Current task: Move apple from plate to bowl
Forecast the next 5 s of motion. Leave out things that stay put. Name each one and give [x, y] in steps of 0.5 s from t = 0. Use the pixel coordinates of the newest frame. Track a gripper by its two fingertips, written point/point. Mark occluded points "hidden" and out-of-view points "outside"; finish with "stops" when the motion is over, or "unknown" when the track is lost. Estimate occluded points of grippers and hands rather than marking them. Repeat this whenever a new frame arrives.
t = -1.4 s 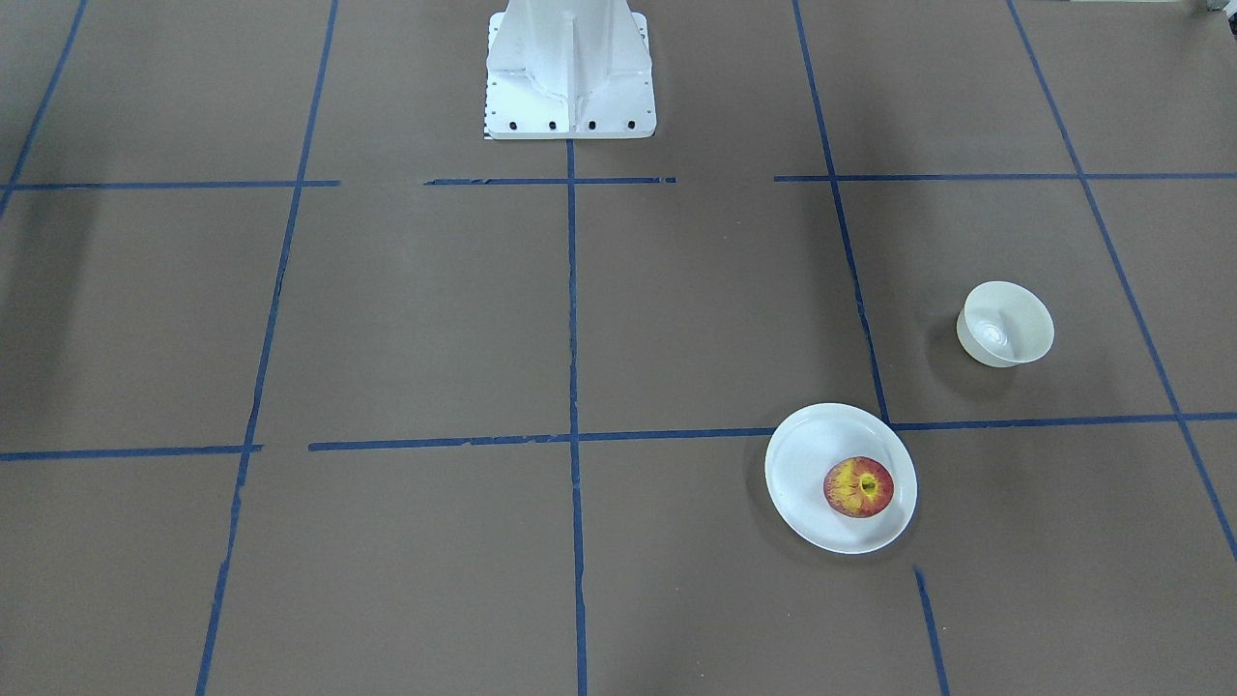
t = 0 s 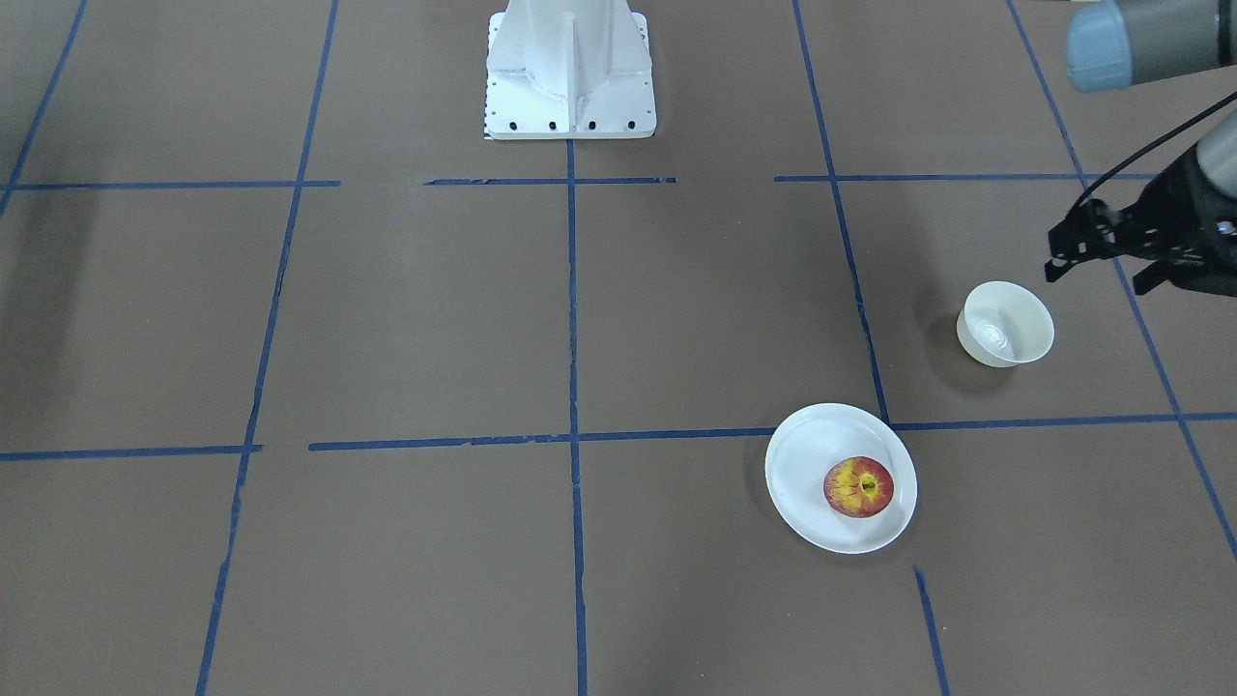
red-yellow apple: [858, 487] [858, 487] [858, 487] [858, 487] [858, 487] [883, 466] [917, 436] [952, 406] [979, 370] [1005, 333] [1017, 319]
robot's left gripper: [1131, 289]/[1049, 276] [985, 371]/[908, 374] [923, 467]/[851, 478] [906, 487]/[837, 498] [892, 479]/[825, 488] [887, 472]/[820, 481] [882, 476]/[832, 483] [959, 413]/[907, 420] [1032, 305]/[983, 311] stops

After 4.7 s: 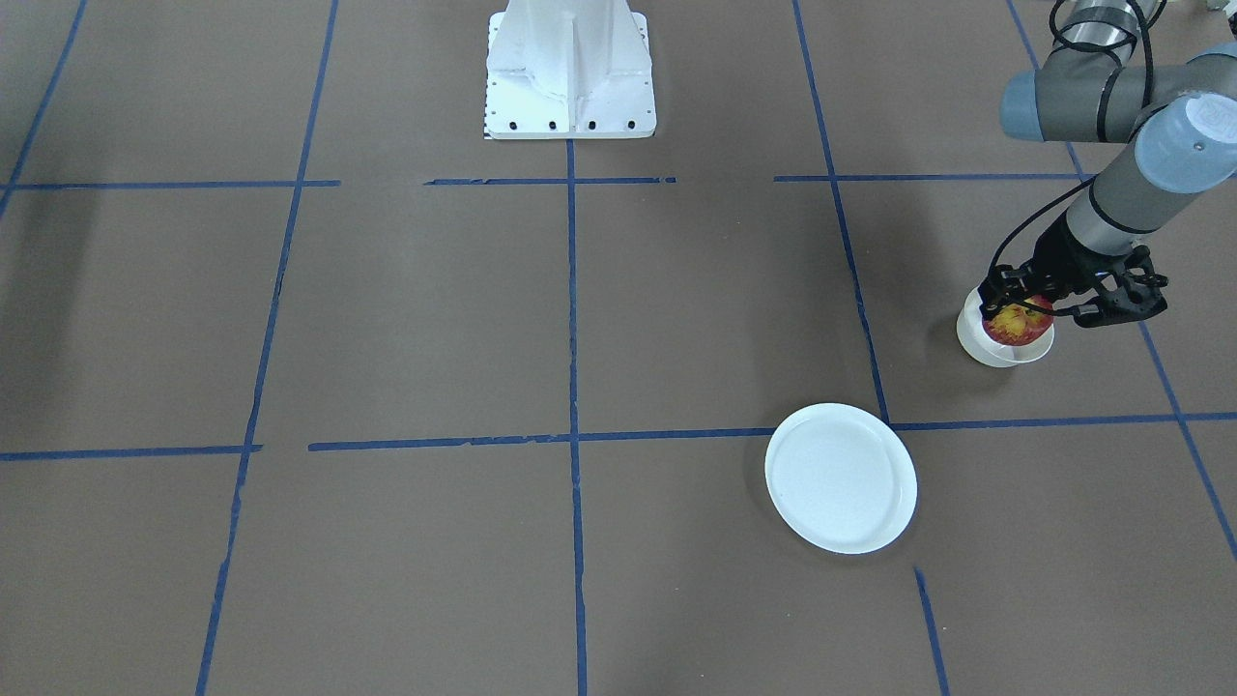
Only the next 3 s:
robot's left gripper: [1031, 307]/[985, 314] [1032, 308]/[984, 313] [1042, 304]/[977, 304] [1087, 283]/[1014, 274] [1232, 244]/[1150, 232] outside outside

